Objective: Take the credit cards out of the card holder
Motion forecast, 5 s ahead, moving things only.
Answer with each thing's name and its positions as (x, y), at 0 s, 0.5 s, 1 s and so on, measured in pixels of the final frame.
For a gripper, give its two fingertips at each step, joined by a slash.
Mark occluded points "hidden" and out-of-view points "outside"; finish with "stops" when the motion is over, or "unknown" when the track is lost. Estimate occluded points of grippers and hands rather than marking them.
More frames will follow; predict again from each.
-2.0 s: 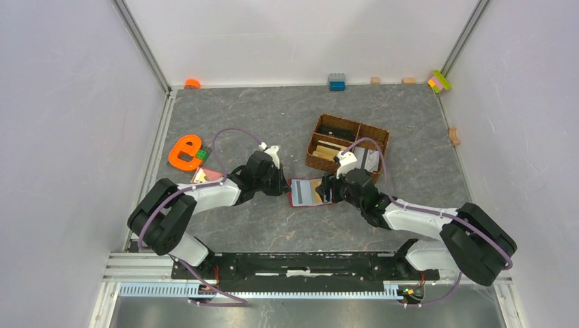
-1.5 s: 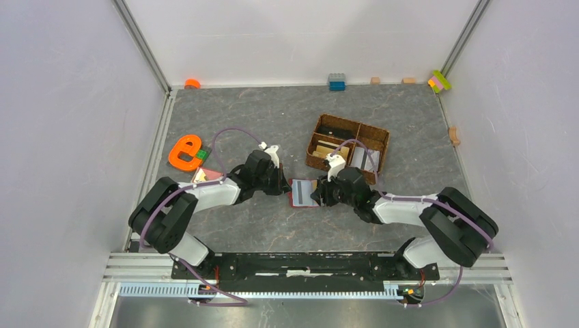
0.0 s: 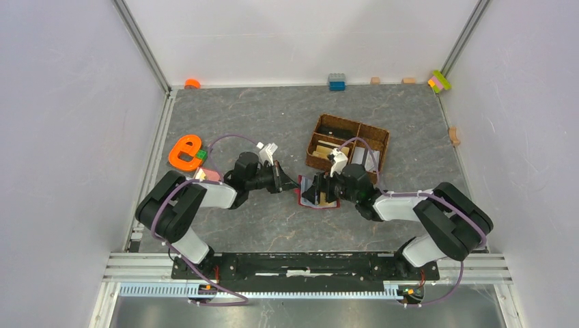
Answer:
robot's left gripper: (299, 186)/(299, 186) (300, 185)/(300, 185) (297, 186)/(297, 186) (295, 186)/(295, 186) (289, 189)/(289, 189) (289, 189)/(289, 189) (289, 189)/(289, 189) (289, 189)/(289, 189) (287, 189)/(293, 188) (296, 190)/(300, 188) (295, 190)/(300, 187)
robot's right gripper: (303, 194)/(319, 188) (306, 195)/(318, 191) (313, 188)/(320, 186) (317, 181)/(323, 180) (317, 183)/(326, 181) (316, 187)/(327, 185) (315, 192)/(325, 191) (313, 193)/(320, 192) (319, 194)/(319, 194) stops

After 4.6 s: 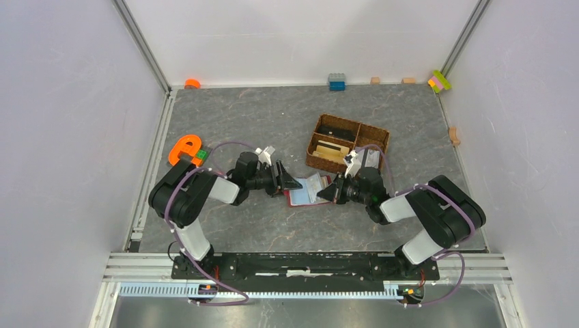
red card holder: (311, 190) (310, 189) (306, 185) (302, 180) (304, 179) (307, 180) (309, 182) (313, 178) stops
white credit card: (316, 188) (316, 186) (313, 183) (310, 178) (314, 176) (317, 178) (318, 180) (324, 176) stops
robot's left gripper: (294, 191)/(302, 187) (298, 189)/(299, 189) (297, 183)/(297, 183) (292, 180)/(292, 180) (295, 183)/(295, 183) (296, 185)/(296, 185) (295, 185)/(295, 185) (261, 172)/(278, 171) (278, 176)/(287, 182) (298, 189)/(304, 195) (302, 188)/(307, 194)
robot's right gripper: (318, 193)/(318, 193) (318, 193)/(318, 193) (320, 188)/(322, 187) (322, 181)/(338, 177) (323, 181)/(336, 171) (320, 186)/(326, 175) (322, 184)/(322, 184) (327, 180)/(327, 180) stops

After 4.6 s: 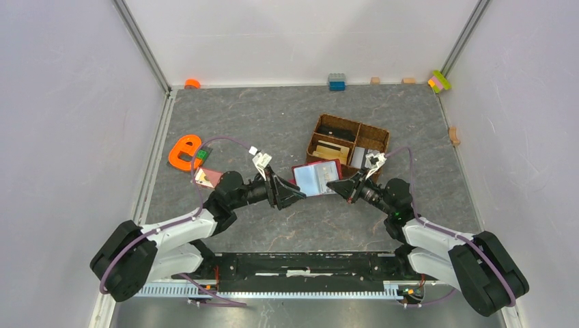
red card holder: (318, 178) (313, 178) (308, 186) (306, 188) (304, 187) (306, 188) (306, 187) stops
white credit card: (327, 177) (323, 176) (315, 184) stops
robot's right gripper: (329, 182)/(329, 182) (324, 182)/(324, 182) (317, 191)/(317, 190) (314, 191)/(314, 191) (312, 190)/(312, 189) (309, 194)/(310, 190) (313, 189)/(314, 188) (312, 190)/(312, 189) (318, 187)/(318, 187) stops

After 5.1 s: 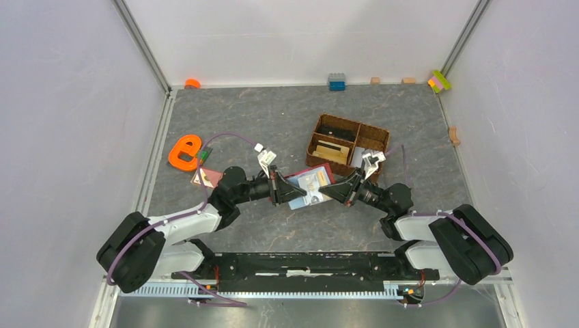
red card holder: (310, 186) (310, 187) (311, 187) (314, 185) (325, 180) (331, 176) (342, 169) (378, 143) (396, 140) stops
white credit card: (312, 187) (311, 188) (310, 189) (308, 188) (296, 179) (295, 173) (297, 168) (320, 162) (354, 158) (365, 158) (363, 159)
robot's left gripper: (306, 191)/(306, 191) (306, 190)/(306, 191) (305, 191)/(305, 191) (303, 190)/(303, 190) (292, 180)/(292, 180) (291, 180)/(291, 180) (291, 169)/(291, 169) (315, 163)/(315, 163) (358, 154)/(358, 154) (367, 152)/(367, 152) (349, 148)/(362, 149)
robot's right gripper: (319, 188)/(319, 187) (319, 188)/(319, 188) (320, 187)/(320, 187) (325, 185)/(325, 185) (335, 181)/(335, 181) (338, 181)/(338, 181) (348, 173)/(348, 173) (383, 151)/(383, 151) (402, 151)/(402, 151) stops

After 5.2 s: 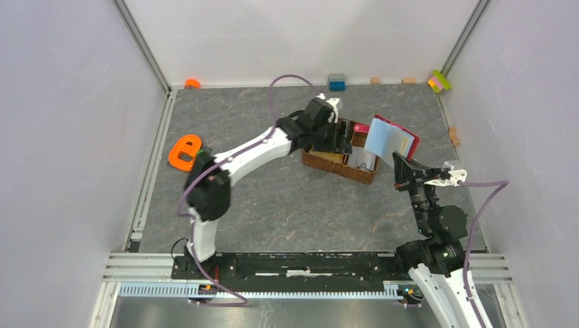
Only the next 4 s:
red card holder: (391, 141) (356, 159) (331, 172) (325, 177) (322, 177) (313, 175) stops
robot's left gripper: (333, 150)/(350, 152) (291, 172)/(310, 177) (284, 171)/(303, 174) (293, 171)/(309, 174) (311, 173)/(314, 174) (302, 169)/(302, 169) stops
robot's right gripper: (397, 151)/(397, 151) (358, 163)/(358, 163) (341, 175)/(341, 175) (337, 178)/(337, 178) (334, 181)/(334, 181) (333, 183)/(337, 179) stops

